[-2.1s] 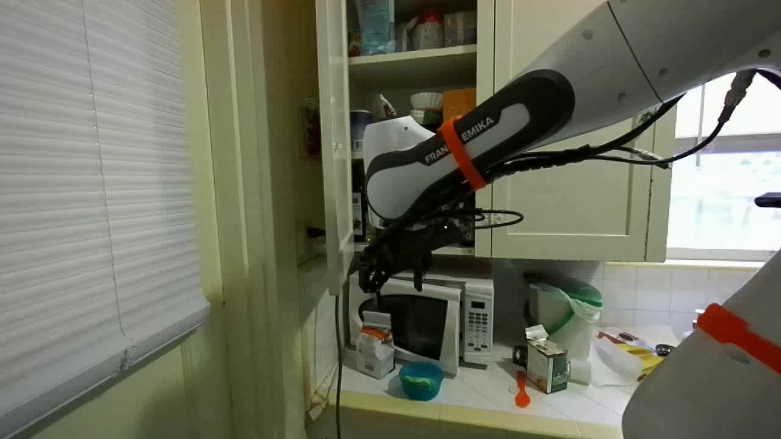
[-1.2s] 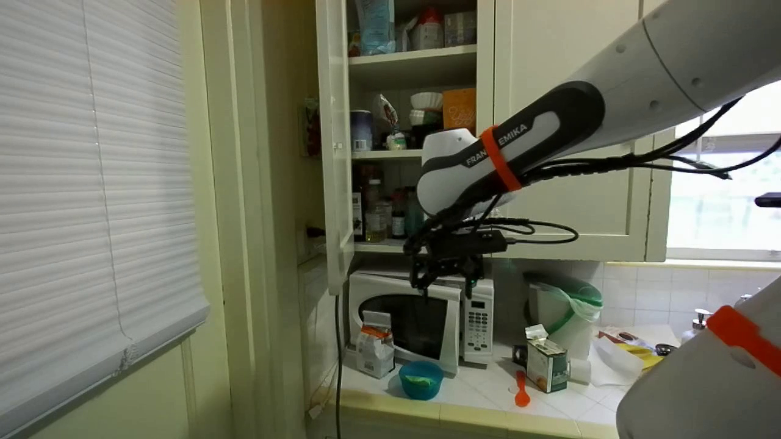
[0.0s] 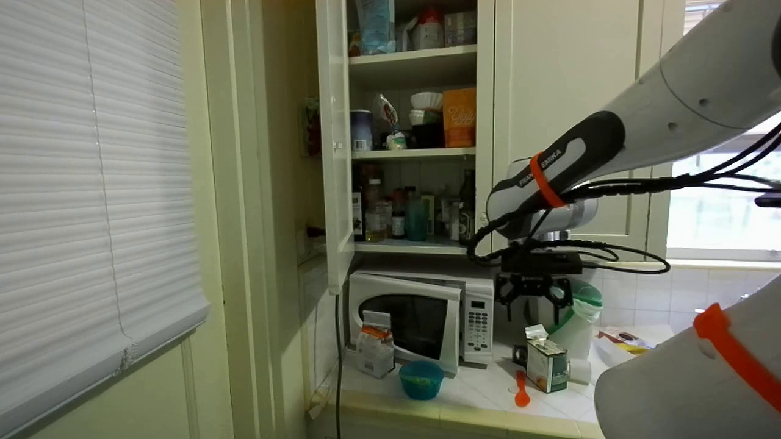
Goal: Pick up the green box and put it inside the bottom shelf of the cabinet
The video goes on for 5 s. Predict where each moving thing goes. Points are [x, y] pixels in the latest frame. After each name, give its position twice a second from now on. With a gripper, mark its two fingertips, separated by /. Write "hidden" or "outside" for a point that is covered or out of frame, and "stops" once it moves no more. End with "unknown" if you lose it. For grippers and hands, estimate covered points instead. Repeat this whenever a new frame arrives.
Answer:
gripper: [554, 323]/[512, 321] [597, 336]/[555, 327] [596, 334]/[558, 322] [594, 346]/[558, 333] [583, 363]/[555, 345] [582, 371]/[562, 355] [582, 366]/[561, 349] [577, 367]/[563, 355] [567, 358]/[566, 357] stops

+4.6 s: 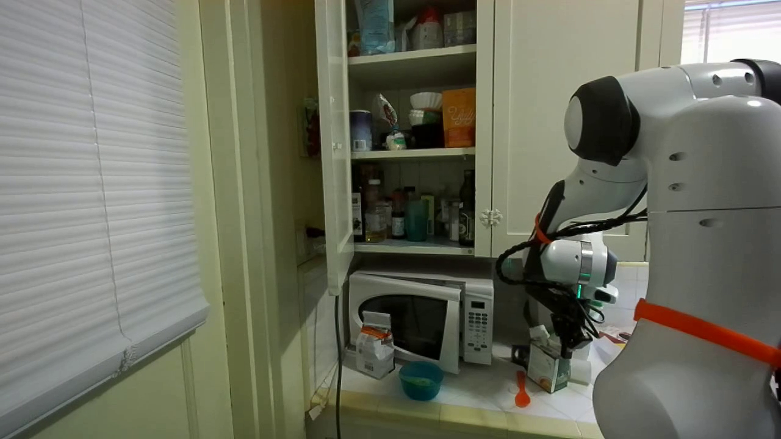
green box: [549, 365] [549, 367] [549, 368] [545, 360] [537, 336] [534, 294] [522, 262] [510, 261] [491, 254] [475, 240] [465, 226]
gripper: [568, 359]/[566, 357] [566, 358]/[565, 357] [566, 358]/[565, 358] [563, 349]/[563, 348] [558, 323]/[558, 323] [556, 274]/[556, 274] [545, 246]/[545, 246] [536, 250]/[536, 250] [513, 240]/[513, 240] [491, 232]/[491, 232] [482, 217]/[482, 217]

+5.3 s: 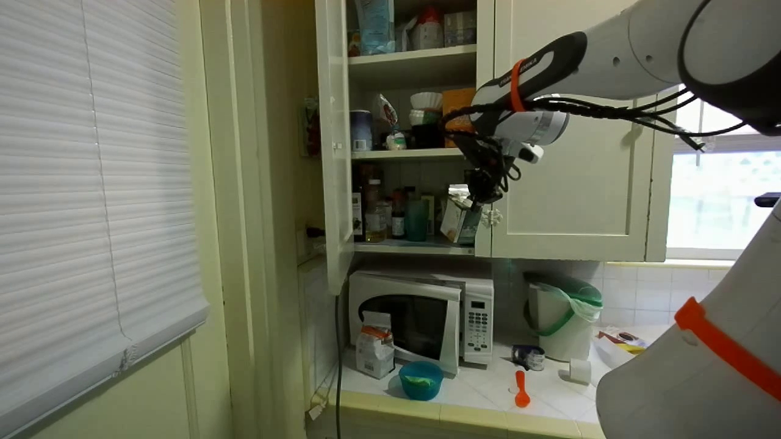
gripper: [475, 213]/[475, 212] [468, 211]/[468, 210] [464, 213]/[464, 213] [464, 217]/[462, 211] [465, 216]/[460, 202] [470, 225]/[457, 210] [475, 237]/[456, 225] [467, 227]/[460, 223] [472, 221]/[460, 212] [469, 216]/[450, 199] [470, 215]/[448, 197]

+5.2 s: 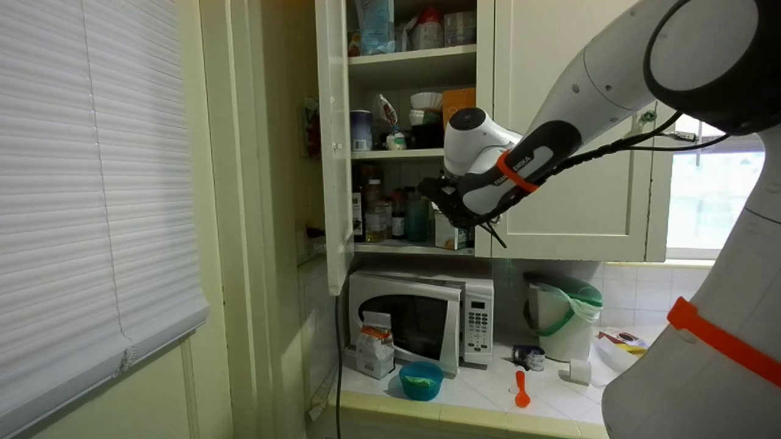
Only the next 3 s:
gripper: [471, 218]/[448, 202] [463, 225]/[447, 218] [449, 227]/[449, 226] [450, 225]/[450, 224] [456, 228]/[443, 223] [469, 247]/[439, 239] [491, 243]/[456, 239]

